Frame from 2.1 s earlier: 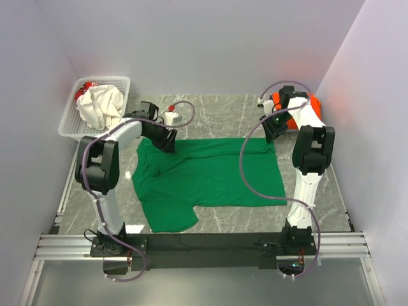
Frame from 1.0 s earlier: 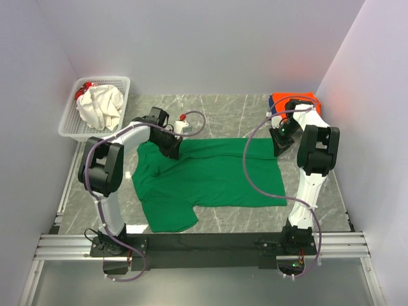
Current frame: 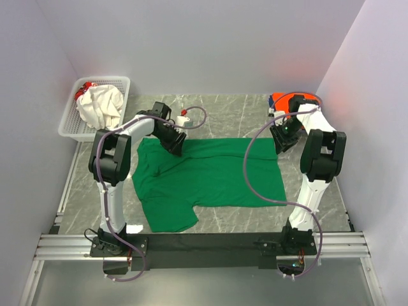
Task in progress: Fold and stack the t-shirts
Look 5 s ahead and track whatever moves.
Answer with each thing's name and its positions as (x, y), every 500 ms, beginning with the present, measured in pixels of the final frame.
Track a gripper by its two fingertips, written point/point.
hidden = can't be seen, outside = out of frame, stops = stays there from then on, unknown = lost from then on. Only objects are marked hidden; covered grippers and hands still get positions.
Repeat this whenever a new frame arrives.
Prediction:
robot's left gripper: (177, 151)/(181, 156) (184, 160)/(184, 160) (175, 165)/(179, 172) (158, 174)/(163, 181) (152, 175)/(157, 182) (152, 180)/(156, 185) (155, 184)/(155, 184) (154, 181)/(156, 183) (158, 141)/(162, 142) (150, 152)/(155, 153) (147, 148)/(154, 148)
robot's right gripper: (277, 154)/(283, 152) (277, 154)/(282, 152) (277, 157)/(279, 155) (271, 158)/(274, 155) (272, 158)/(275, 156) (273, 158)/(274, 156) (273, 157)/(273, 157) (274, 156)/(274, 156) (265, 129)/(267, 127) (261, 144)/(263, 144) (262, 145)/(263, 144)

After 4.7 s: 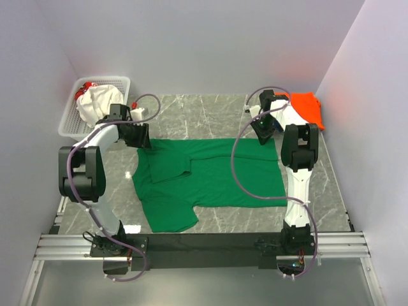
robot's left gripper: (144, 147)/(152, 148) (149, 155)/(155, 155) (150, 168)/(155, 167) (151, 171)/(156, 170) (150, 172)/(153, 171) (152, 172)/(155, 172) (154, 170)/(154, 170) (155, 176)/(155, 176) (153, 181)/(156, 180) (151, 146)/(155, 147) (150, 144)/(152, 144)

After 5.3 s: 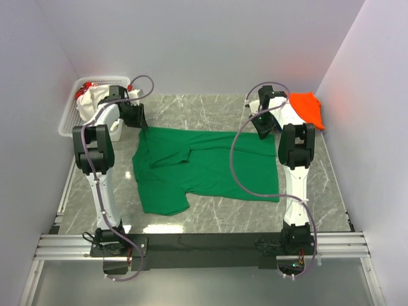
green t-shirt: (201, 166) (201, 166) (201, 166) (201, 166) (201, 167) (201, 167) (202, 167) (203, 166) (201, 161) (198, 156) (199, 156)
robot's left gripper: (143, 127)/(148, 127) (181, 137)/(186, 140) (189, 156)/(194, 161) (186, 157)/(190, 160) (187, 159)/(187, 159) (185, 158)/(185, 158) (180, 167)/(181, 168) (161, 139)/(163, 139) (152, 138)/(155, 138) (142, 132)/(151, 135) (138, 178)/(143, 186)
robot's right gripper: (261, 139)/(263, 138) (258, 133)/(260, 132) (255, 147)/(257, 146) (255, 150)/(257, 149) (256, 150)/(257, 149) (256, 150)/(258, 149) (260, 151)/(263, 150) (258, 142)/(260, 141) (251, 134)/(252, 133) (246, 132)/(253, 127) (260, 182)/(263, 177)

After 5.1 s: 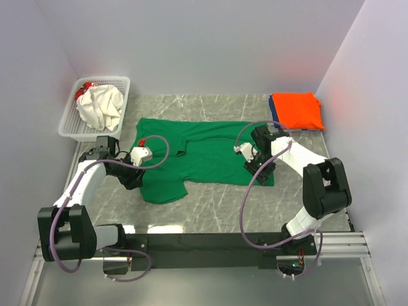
green t-shirt: (199, 156) (199, 156) (199, 156) (198, 157) (195, 162) (194, 159) (193, 151) (193, 150) (193, 149) (193, 149) (194, 154)
robot's left gripper: (137, 176)/(143, 185) (135, 174)/(141, 182) (137, 174)/(142, 182) (139, 177)/(140, 178) (135, 190)/(135, 190) (134, 177)/(134, 177) (135, 155)/(135, 155) (138, 150)/(138, 150) (133, 143)/(137, 146) (135, 156)/(137, 157) (134, 171)/(135, 172)
robot's right gripper: (260, 184)/(264, 180) (264, 189)/(267, 184) (266, 187)/(267, 184) (268, 185)/(268, 185) (268, 182)/(268, 182) (268, 166)/(268, 166) (265, 145)/(265, 145) (261, 143)/(261, 143) (259, 140)/(263, 136) (256, 146)/(258, 145) (260, 159)/(261, 158)

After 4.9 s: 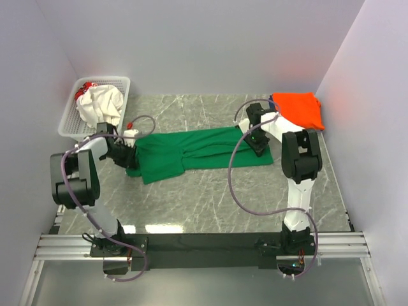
green t-shirt: (194, 152) (197, 167) (197, 167) (197, 167) (198, 166) stops
robot's left gripper: (134, 167)/(136, 168) (131, 176)/(136, 181) (146, 196)/(148, 203) (149, 197)/(149, 197) (150, 161)/(150, 161) (152, 137)/(152, 137) (150, 153)/(150, 153) (153, 163)/(153, 163) (155, 159)/(155, 159) stops
robot's right gripper: (258, 156)/(260, 155) (261, 169)/(265, 166) (259, 165)/(263, 162) (261, 164)/(264, 162) (261, 165)/(264, 162) (260, 166)/(263, 164) (259, 163)/(262, 161) (221, 148)/(222, 145) (175, 156)/(175, 150) (170, 159)/(171, 152) (169, 164)/(170, 156)

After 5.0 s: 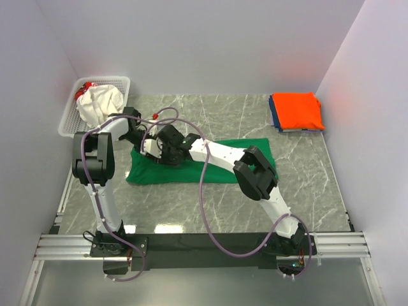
green t-shirt: (199, 163) (199, 163) (199, 163) (199, 163) (199, 163) (199, 163) (200, 163) (200, 163) (200, 164) (206, 172) (205, 161)
robot's left gripper: (155, 159)/(155, 159) (154, 159)/(154, 159) (154, 159)/(154, 159) (154, 159)/(154, 159) (150, 159)/(150, 159) (150, 175)/(152, 176) (158, 158)/(159, 158) (169, 167)/(171, 167) (161, 164)/(161, 164) (161, 148)/(161, 148) (176, 125)/(177, 125)
robot's right gripper: (169, 164)/(170, 156) (171, 164)/(171, 162) (172, 160)/(172, 160) (173, 156)/(173, 156) (182, 147)/(182, 147) (189, 161)/(189, 154) (200, 150)/(201, 146) (242, 146)/(244, 144) (245, 160)/(246, 159) (243, 191)/(244, 191) (236, 176)/(237, 176)

